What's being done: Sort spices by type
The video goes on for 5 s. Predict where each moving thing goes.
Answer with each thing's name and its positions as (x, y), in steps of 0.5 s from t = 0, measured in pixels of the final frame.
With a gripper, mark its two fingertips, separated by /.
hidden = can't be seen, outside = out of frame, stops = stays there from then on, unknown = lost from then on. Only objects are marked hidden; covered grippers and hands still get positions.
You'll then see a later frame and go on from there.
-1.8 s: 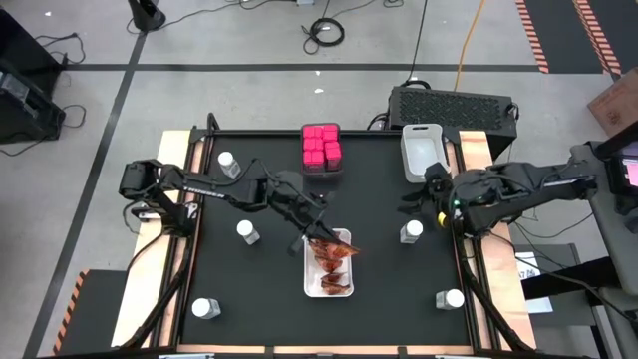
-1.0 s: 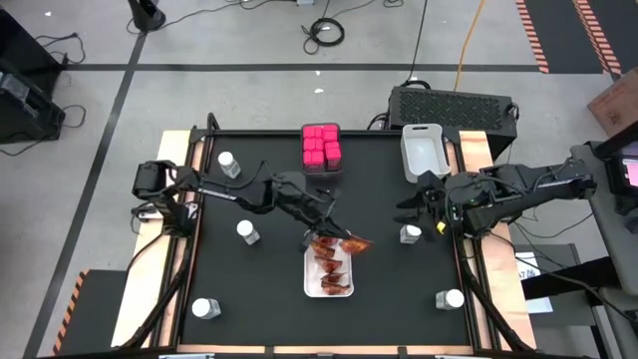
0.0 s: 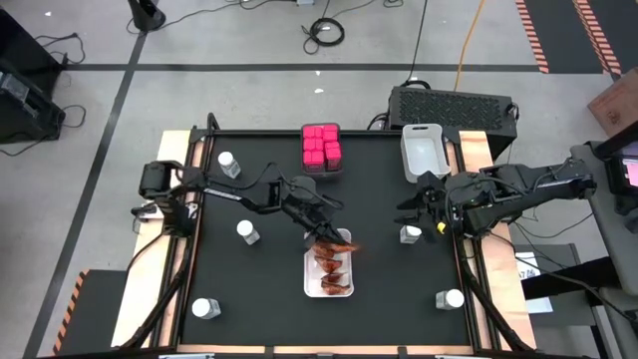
left gripper: (340, 246)/(346, 242) (337, 249)/(343, 245) (332, 252)/(340, 248) (327, 253)/(339, 247) (318, 246)/(332, 236) (301, 237)/(310, 224) (294, 237)/(299, 223) (298, 235)/(302, 216) stops
right gripper: (396, 207)/(394, 220) (396, 207)/(394, 220) (396, 207)/(394, 220) (395, 207)/(394, 220) (397, 207)/(396, 221) (403, 210)/(401, 225) (407, 218)/(406, 238) (406, 222)/(407, 243) (406, 224)/(408, 243) (407, 225)/(409, 241) (398, 221)/(400, 235)

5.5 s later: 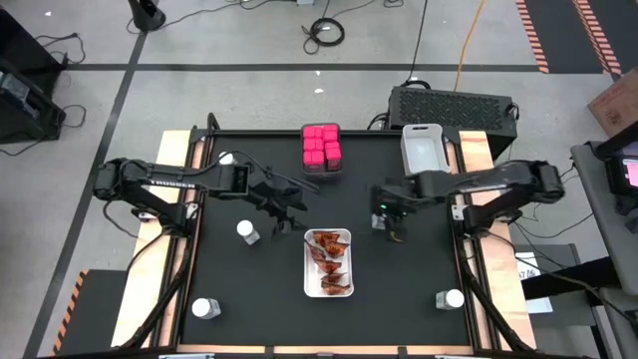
white-capped spice bottle: (381, 218) (356, 207) (351, 207) (351, 207) (351, 207) (351, 207) (359, 199) (371, 182) (390, 152) (407, 148) (410, 147)
left gripper: (304, 228)/(308, 208) (307, 227)/(310, 207) (310, 226)/(313, 206) (322, 222)/(325, 202) (335, 220)/(339, 200) (349, 217)/(354, 197) (358, 209)/(362, 192) (372, 191)/(374, 176) (391, 160)/(392, 143) (408, 155)/(409, 139) (410, 155)/(411, 138)
right gripper: (378, 211)/(380, 225) (355, 200)/(357, 215) (351, 198)/(353, 215) (357, 190)/(362, 213) (375, 194)/(375, 216) (393, 197)/(389, 218) stops

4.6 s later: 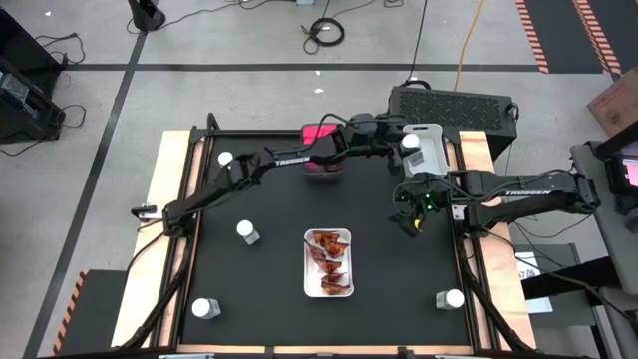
white-capped spice bottle: (411, 149) (410, 147) (410, 149) (410, 152) (409, 154) (405, 157) (401, 162) stops
left gripper: (411, 156)/(412, 140) (410, 155)/(411, 138) (410, 157)/(411, 140) (410, 159)/(411, 143) (409, 161)/(410, 145) (405, 164)/(407, 148) (402, 169)/(404, 153) (406, 164)/(406, 148) (397, 139)/(394, 123) (356, 104)/(351, 88) (327, 97)/(320, 80)
right gripper: (393, 197)/(389, 218) (392, 199)/(388, 220) (403, 190)/(399, 209) (415, 180)/(410, 198) (419, 175)/(415, 193) (417, 175)/(412, 192) (416, 176)/(410, 191) (416, 175)/(410, 191) (412, 175)/(407, 192) (402, 169)/(398, 184) (396, 153)/(391, 168)

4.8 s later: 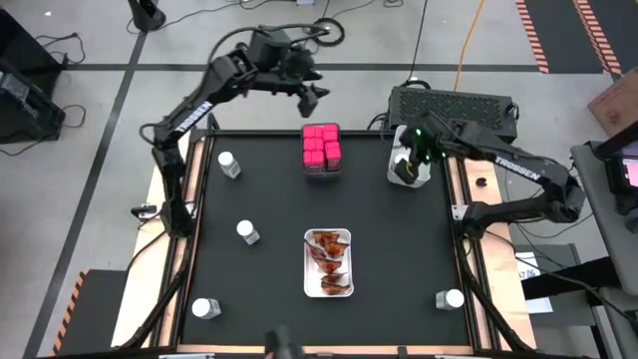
left gripper: (329, 93)/(322, 76) (325, 103)/(318, 86) (321, 113)/(314, 96) (318, 120)/(312, 103) (319, 122)/(313, 105) (319, 123)/(313, 106) (310, 131)/(309, 115) (287, 151)/(299, 138) (244, 156)/(260, 146) (227, 158)/(245, 149) (221, 165)/(241, 157)
right gripper: (397, 158)/(393, 173) (394, 147)/(389, 160) (391, 136)/(386, 148) (390, 131)/(384, 141) (390, 135)/(385, 142) (392, 138)/(387, 144) (392, 137)/(386, 144) (389, 131)/(383, 141) (383, 145)/(377, 156) (377, 154)/(370, 166) (376, 154)/(369, 166)

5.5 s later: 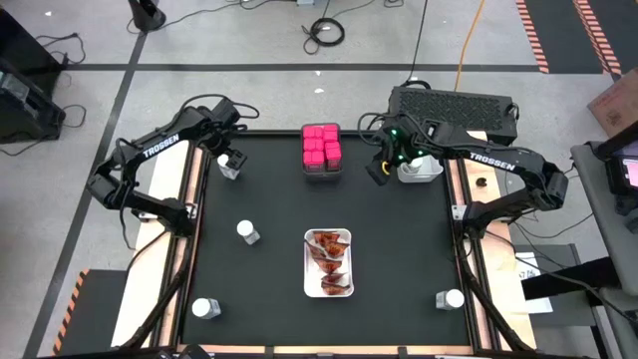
white-capped spice bottle: (228, 167) (228, 167) (229, 168) (234, 168) (292, 168) (351, 184) (362, 198) (356, 200) stops
left gripper: (219, 166)/(240, 158) (221, 167)/(238, 160) (223, 169)/(236, 161) (228, 169)/(241, 161) (284, 170)/(296, 161) (343, 187)/(354, 177) (356, 200)/(368, 192) (350, 202)/(363, 195) (338, 183)/(352, 173) (322, 169)/(335, 158) (308, 167)/(319, 155)
right gripper: (373, 157)/(366, 169) (373, 157)/(366, 169) (373, 157)/(366, 169) (375, 160)/(368, 172) (391, 155)/(386, 169) (408, 154)/(401, 167) (417, 151)/(409, 165) (419, 151)/(410, 165) (404, 155)/(399, 172) (387, 165)/(385, 183) (373, 176)/(373, 193)

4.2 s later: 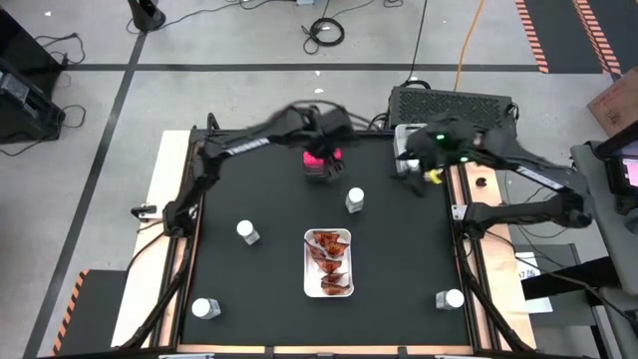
white-capped spice bottle: (355, 200) (355, 200) (355, 200) (355, 200) (361, 191) (402, 136) (407, 135) (405, 143) (405, 143) (407, 147) (410, 151)
left gripper: (331, 171)/(345, 160) (316, 169)/(329, 157) (302, 167)/(313, 154) (287, 165)/(297, 151) (287, 165)/(298, 150) (290, 162)/(300, 147) (290, 162)/(300, 147) (290, 164)/(300, 150) (290, 164)/(300, 150) (288, 166)/(300, 153) (272, 189)/(287, 179)
right gripper: (396, 158)/(392, 177) (381, 169)/(380, 187) (367, 181)/(368, 197) (353, 192)/(356, 207) (358, 184)/(362, 198) (398, 131)/(404, 143) (402, 130)/(410, 141) (400, 138)/(409, 149) (399, 138)/(409, 150) (393, 129)/(403, 144) (380, 133)/(380, 149)

